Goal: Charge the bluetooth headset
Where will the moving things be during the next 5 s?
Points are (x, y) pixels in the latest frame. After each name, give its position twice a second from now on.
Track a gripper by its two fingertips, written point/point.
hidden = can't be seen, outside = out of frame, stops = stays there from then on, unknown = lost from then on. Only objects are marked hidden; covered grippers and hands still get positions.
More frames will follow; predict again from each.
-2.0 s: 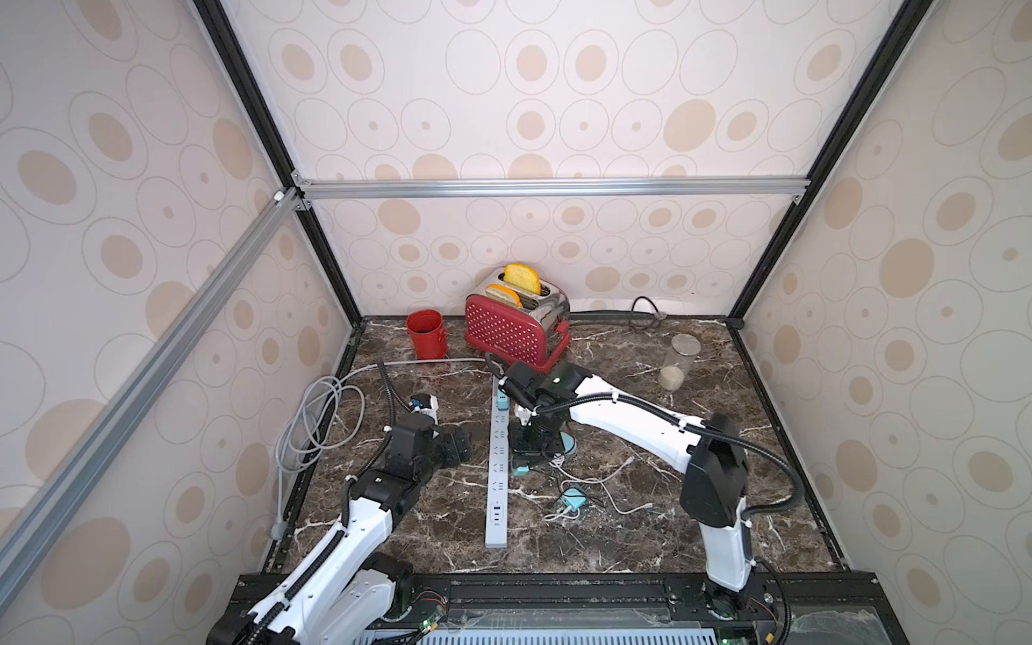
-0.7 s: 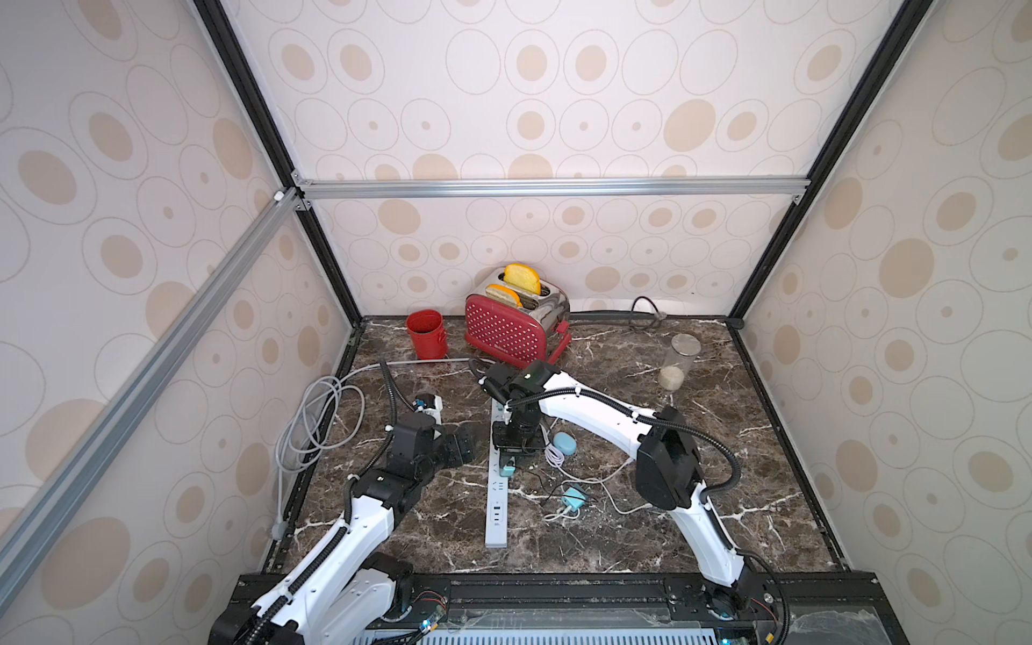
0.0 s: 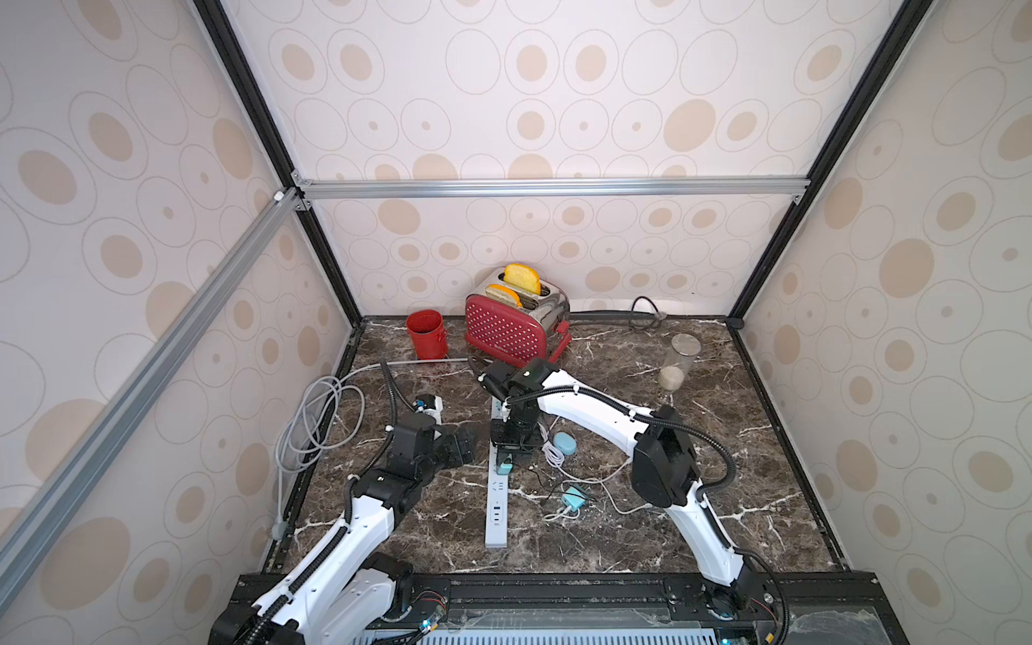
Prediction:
robot's left gripper: (444, 439)/(477, 433) (445, 439)/(477, 434) (445, 439)/(477, 434) (445, 439)/(477, 433) (446, 439)/(478, 434) (446, 439)/(478, 434) (446, 439)/(478, 433) (446, 438)/(478, 432) (455, 446)/(472, 440) (479, 477)/(481, 476) (491, 471)/(491, 471)

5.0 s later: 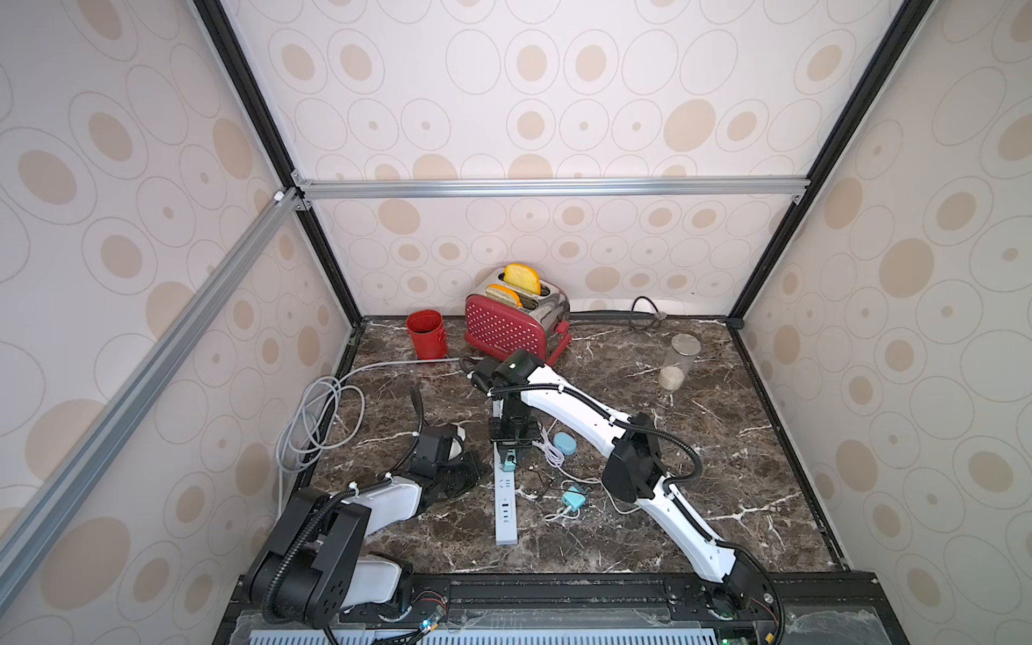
robot's left gripper: (491, 471)/(491, 471) (493, 469)/(494, 469) (493, 468)/(494, 468) (493, 468)/(494, 467) (493, 468)/(494, 467) (493, 469)/(494, 468) (493, 467)/(494, 467) (480, 448)/(484, 446) (459, 428)/(478, 424) (459, 409)/(483, 407) (478, 395)/(504, 400)
robot's right gripper: (504, 461)/(516, 460) (502, 462)/(514, 462) (502, 466)/(513, 466) (502, 470)/(513, 470) (503, 466)/(515, 466) (502, 467)/(513, 467) (501, 463)/(512, 463) (478, 413)/(504, 411) (568, 420)/(587, 416) (616, 452)/(631, 455) (619, 453)/(637, 459)

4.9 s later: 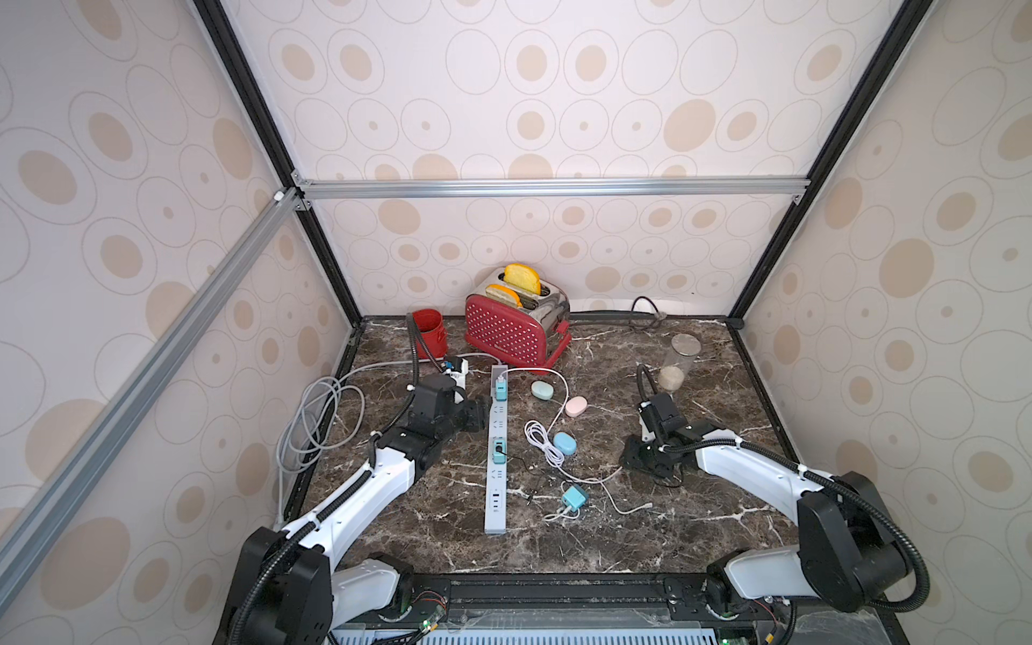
blue earbud case: (564, 442) (564, 442) (564, 442) (564, 442) (564, 442) (564, 442) (564, 442) (564, 442) (568, 408) (567, 393) (563, 384)
robot's left gripper: (466, 399)/(492, 400) (530, 363)/(551, 384) (527, 374)/(550, 390) (500, 399)/(525, 408) (501, 402)/(526, 410) (501, 402)/(526, 411) (501, 405)/(525, 413) (503, 405)/(527, 413) (506, 392)/(533, 407) (535, 376)/(559, 414) (545, 377)/(566, 416)
robot's right gripper: (621, 461)/(639, 467) (615, 452)/(632, 459) (586, 437)/(601, 433) (563, 433)/(576, 427) (558, 442)/(574, 435) (555, 443)/(572, 436) (556, 443)/(570, 437) (557, 441)/(568, 437) (564, 403)/(573, 403) (563, 387)/(567, 390) (562, 376)/(563, 380)

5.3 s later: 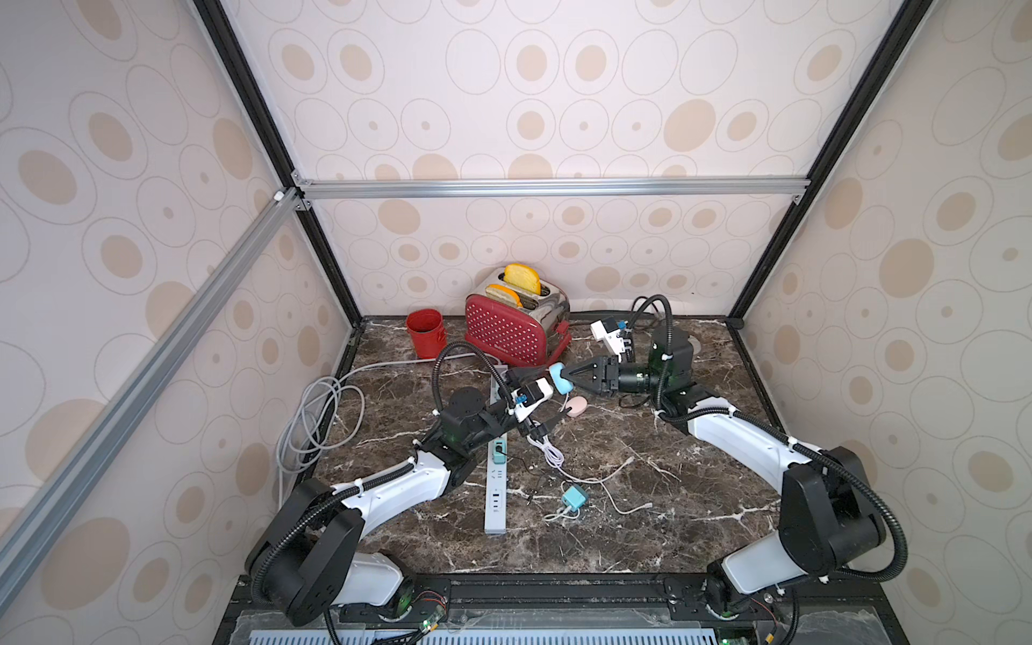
robot's left gripper: (548, 369)/(570, 408) (551, 364)/(571, 399) (554, 365)/(571, 394) (556, 371)/(569, 397) (556, 370)/(569, 397) (560, 370)/(571, 397) (560, 368)/(573, 399) (560, 363)/(575, 395) (557, 359)/(570, 387) (556, 363)/(569, 390) (558, 372)/(570, 398)
robot's right gripper: (562, 373)/(563, 377) (560, 375)/(560, 379) (559, 377)/(558, 381) (560, 384)/(563, 388) (560, 388)/(573, 385) (548, 389)/(565, 387) (550, 388)/(561, 386) (554, 379)/(559, 382) (552, 374)/(554, 378) (553, 377)/(559, 381) (561, 379)/(570, 380)

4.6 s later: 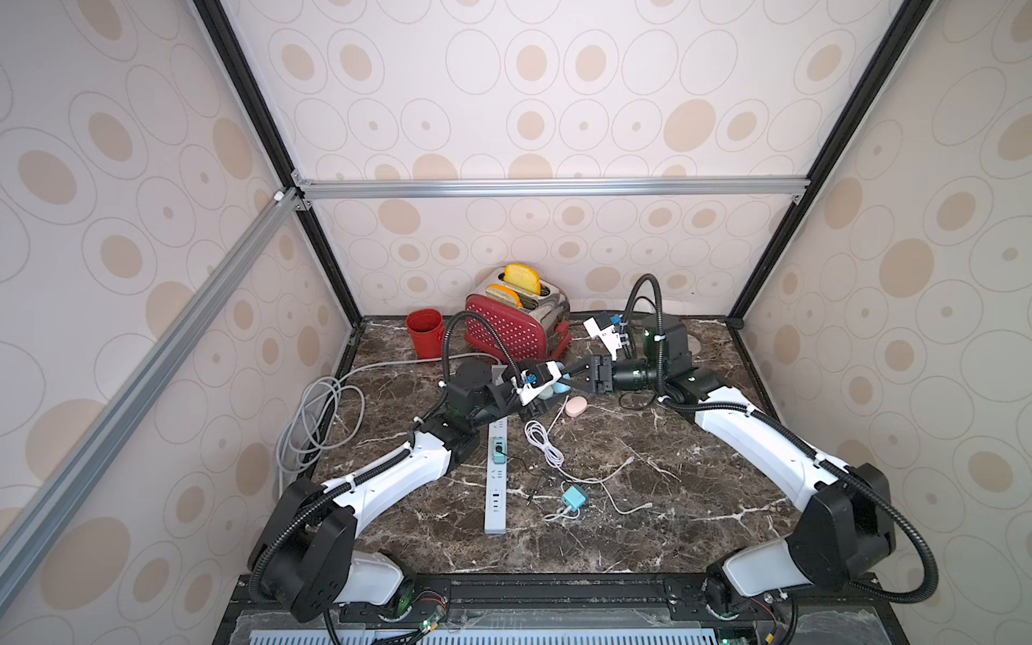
blue earbud case: (560, 381) (561, 381) (562, 382) (562, 378) (560, 371) (560, 372) (560, 373) (554, 382) (546, 396) (537, 409) (534, 415)
robot's left gripper: (556, 363)/(569, 390) (559, 371)/(570, 397) (560, 373)/(571, 399) (536, 359)/(559, 386) (550, 367)/(570, 403) (551, 359)/(571, 395) (556, 356)/(573, 389) (559, 359)/(573, 385) (544, 361)/(559, 385) (530, 390)/(546, 414) (528, 402)/(544, 425)
robot's right gripper: (556, 377)/(562, 379) (560, 379)/(570, 380) (557, 388)/(565, 388) (565, 376)/(569, 378) (562, 372)/(564, 375) (562, 374)/(563, 377) (561, 376)/(563, 379) (560, 375)/(562, 379) (588, 374)/(598, 382) (625, 471)/(642, 480) (621, 465)/(632, 473)

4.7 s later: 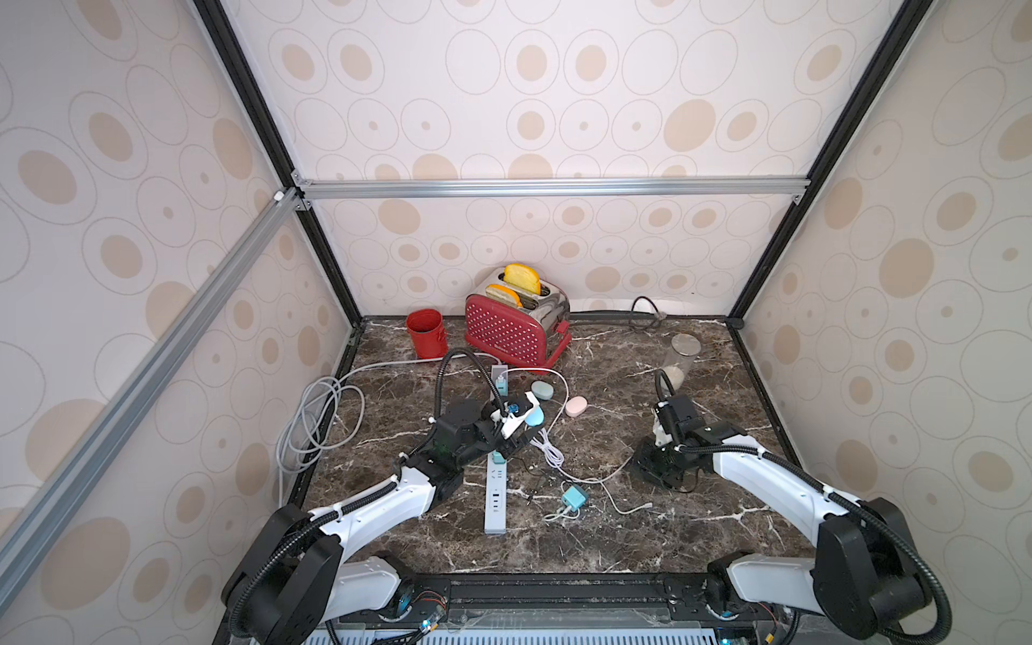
robot's right gripper: (626, 468)/(642, 478) (622, 464)/(632, 471) (624, 456)/(632, 462) (627, 458)/(630, 460) (625, 447)/(632, 450) (621, 454)/(631, 458) (620, 463)/(626, 466) (615, 459)/(625, 464) (611, 454)/(623, 459) stops

